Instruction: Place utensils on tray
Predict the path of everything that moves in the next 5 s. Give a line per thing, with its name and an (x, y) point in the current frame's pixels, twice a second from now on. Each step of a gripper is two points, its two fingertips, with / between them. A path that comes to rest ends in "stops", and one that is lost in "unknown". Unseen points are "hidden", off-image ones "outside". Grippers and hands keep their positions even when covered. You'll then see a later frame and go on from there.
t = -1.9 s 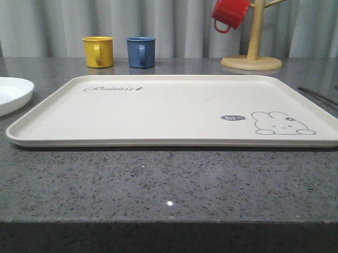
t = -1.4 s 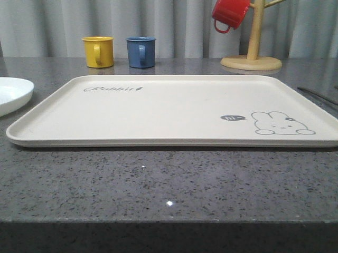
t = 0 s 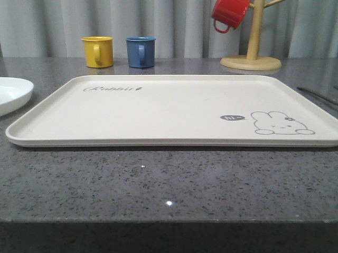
white plate: (11, 96) (11, 96) (11, 96) (11, 96) (11, 96) (5, 93) (6, 29) (45, 12) (72, 44) (98, 76) (119, 101)
left gripper: outside outside outside outside (0, 113)/(4, 122) outside outside outside outside outside (149, 90)/(174, 96)

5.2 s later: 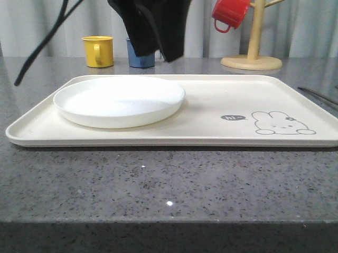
metal fork: (325, 98) (325, 98) (325, 98) (325, 98) (325, 98) (325, 98) (325, 98) (325, 98) (325, 98) (328, 97) (324, 64)
left gripper: (144, 55)/(173, 60) (0, 51)/(13, 53) outside outside outside outside outside outside outside outside outside
right gripper: outside outside outside outside outside outside outside (321, 89)/(337, 90) (319, 103)/(337, 104) (328, 103)/(336, 104) (318, 67)/(326, 69)

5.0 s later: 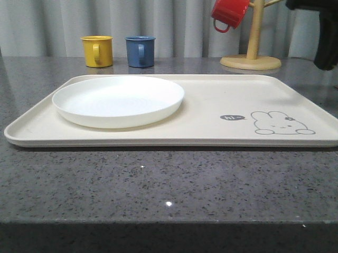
metal fork: (325, 64) (249, 62) (216, 100) (214, 105) (214, 108) stops
metal chopsticks: (336, 87) (336, 87) (336, 87) (336, 87) (336, 87) (336, 87) (336, 87) (336, 87) (336, 87) hidden (312, 38)
right gripper: (320, 67)/(328, 69) (231, 60)/(239, 62) (204, 97)/(212, 97) (201, 100)/(213, 100) (210, 72)/(231, 73) (222, 44)/(246, 43) outside outside outside outside (308, 39)/(320, 42)

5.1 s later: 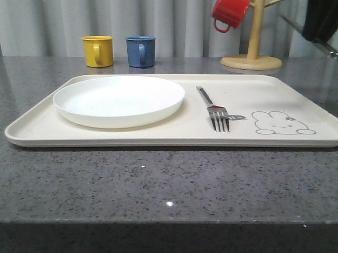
metal chopsticks: (312, 38) (260, 92) (252, 106) (250, 109) stops
right gripper: (308, 39)/(320, 42) (255, 95)/(268, 98) (247, 110)/(260, 112) (240, 94)/(264, 96) (283, 52)/(309, 53) outside outside outside outside outside outside

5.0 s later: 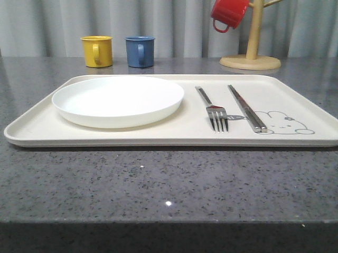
metal spoon: hidden (313, 40) (304, 69) (303, 95) (302, 112) (299, 114) stops
right gripper: outside (285, 26)/(293, 29) (277, 57)/(285, 58) (278, 83)/(286, 83) (272, 92)/(284, 93) (264, 62)/(283, 63) (275, 12)/(285, 13) outside outside outside outside

